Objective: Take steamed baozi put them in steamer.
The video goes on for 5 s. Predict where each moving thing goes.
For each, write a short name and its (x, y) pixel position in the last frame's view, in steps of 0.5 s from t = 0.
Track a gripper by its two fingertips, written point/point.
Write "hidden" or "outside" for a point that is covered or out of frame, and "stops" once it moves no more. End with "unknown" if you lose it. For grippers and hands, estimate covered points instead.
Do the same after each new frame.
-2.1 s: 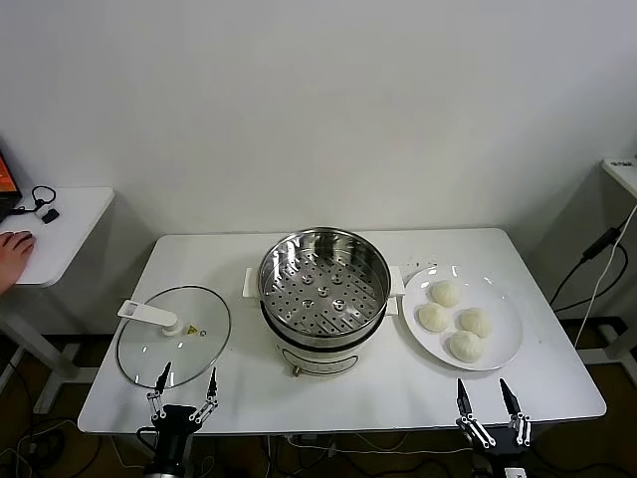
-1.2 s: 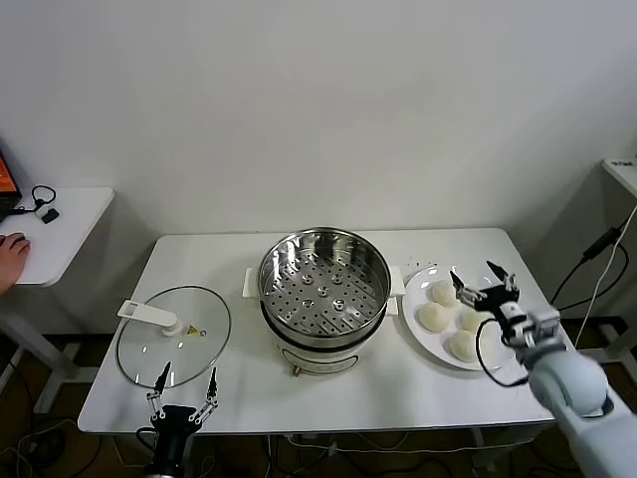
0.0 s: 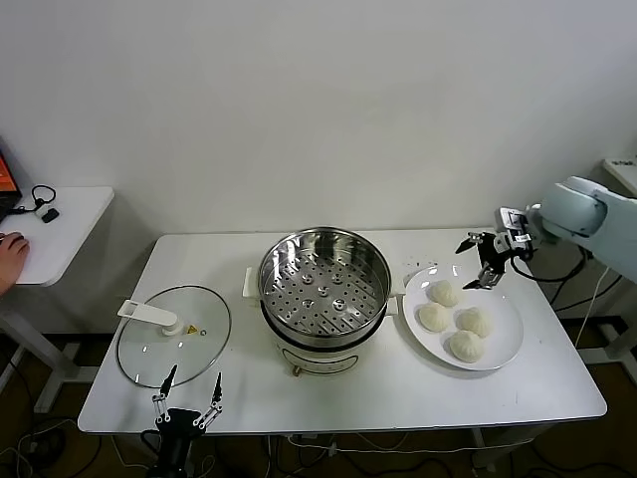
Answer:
white baozi: (445, 293) (445, 293) (445, 293) (445, 293) (444, 293) (444, 292) (446, 290) (439, 264) (402, 237) (358, 238) (326, 249)
robot's right gripper: (463, 260)/(472, 294) (467, 259)/(481, 290) (453, 269)/(466, 299) (448, 272)/(458, 301) (442, 275)/(451, 304) (443, 281)/(450, 304) (446, 277)/(453, 297) (435, 246)/(447, 266) (389, 220)/(411, 238) (326, 230)/(353, 240) (312, 244)/(338, 251)

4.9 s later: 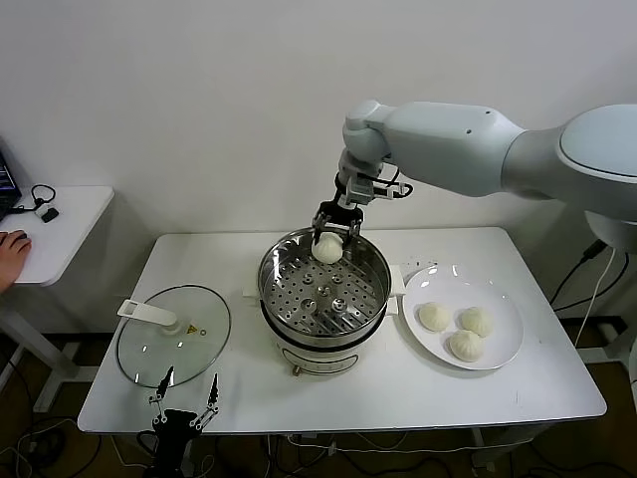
white baozi: (327, 248) (323, 254) (320, 259) (321, 266) stops
robot's right gripper: (313, 242)/(340, 249) (308, 249)/(333, 256) (307, 254)/(332, 260) (302, 252)/(337, 262) (312, 244)/(349, 256) (363, 236)/(400, 256) (418, 247)/(436, 279) (429, 275)/(442, 307) (435, 291)/(447, 322) (430, 297)/(441, 327) (430, 298)/(439, 326)

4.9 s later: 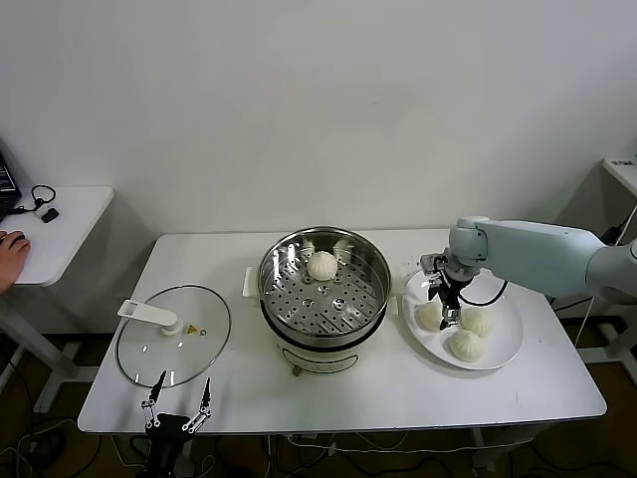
white baozi: (433, 317) (430, 314) (436, 299) (404, 262) (371, 255) (338, 267) (304, 280) (291, 285) stops
robot's right gripper: (430, 298)/(440, 327) (430, 299)/(438, 323) (433, 282)/(443, 306) (408, 238)/(418, 265) (347, 235)/(356, 262) (306, 254)/(314, 280) (289, 266)/(296, 291) (285, 267)/(294, 297) (311, 246)/(322, 278) (390, 240)/(406, 273) (444, 273)/(463, 306)

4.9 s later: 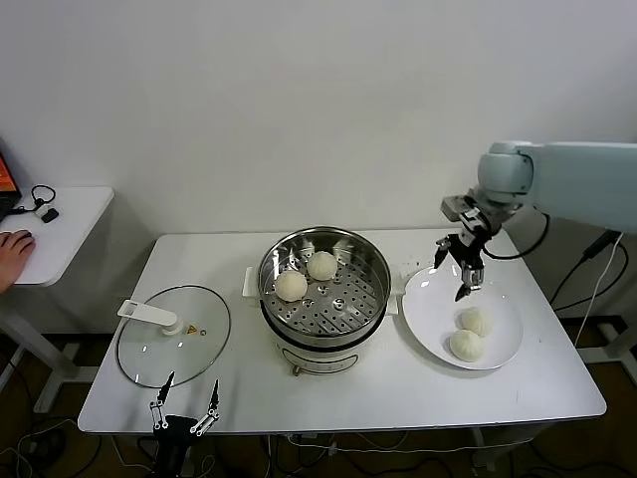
white baozi: (466, 346) (466, 346) (466, 346) (465, 345) (463, 345) (457, 305) (432, 274) (376, 273) (336, 295) (324, 312) (319, 318)
robot's right gripper: (436, 266)/(455, 299) (460, 300)/(479, 332) (458, 321)/(476, 353) (458, 327)/(476, 359) (459, 332)/(469, 349) (455, 310)/(465, 325) (428, 253)/(448, 265) (361, 262)/(382, 268) (320, 293)/(341, 297) (310, 313)/(331, 316) (303, 317)/(330, 320)

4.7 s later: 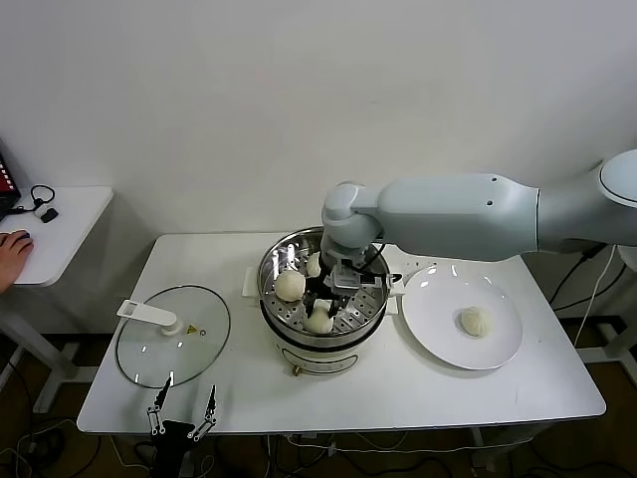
white baozi: (476, 322) (476, 322) (476, 322) (476, 322) (476, 322) (476, 322) (476, 322) (475, 322) (473, 315) (467, 300) (451, 267)
robot's right gripper: (309, 315)/(329, 318) (297, 312)/(333, 316) (324, 280)/(366, 288) (409, 249)/(445, 272) (465, 266)/(492, 297) (476, 285)/(497, 317) (476, 295)/(493, 326) (475, 303)/(490, 334) (471, 307)/(483, 333) (471, 302)/(479, 320) (454, 262)/(463, 280)

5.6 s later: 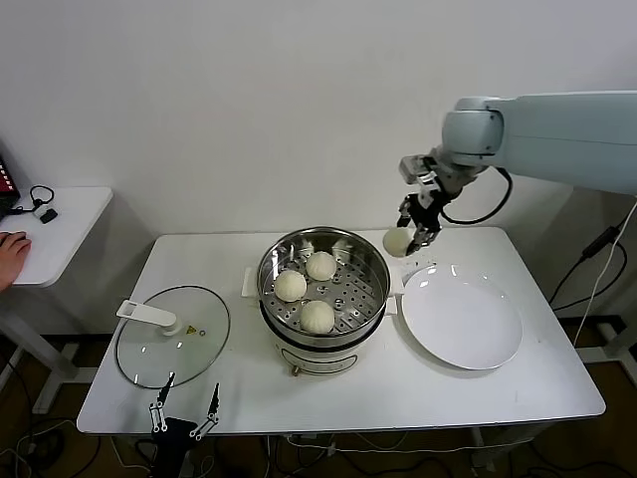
white baozi: (398, 242) (359, 258) (353, 275) (350, 284) stops
robot's right gripper: (401, 233)/(410, 253) (362, 246)/(370, 266) (354, 263)/(361, 283) (350, 273)/(358, 294) (346, 265)/(359, 297) (346, 250)/(356, 285) (344, 189)/(338, 227) (389, 154)/(362, 187) (440, 151)/(397, 174) (506, 250)/(459, 254) (522, 298)/(472, 295)

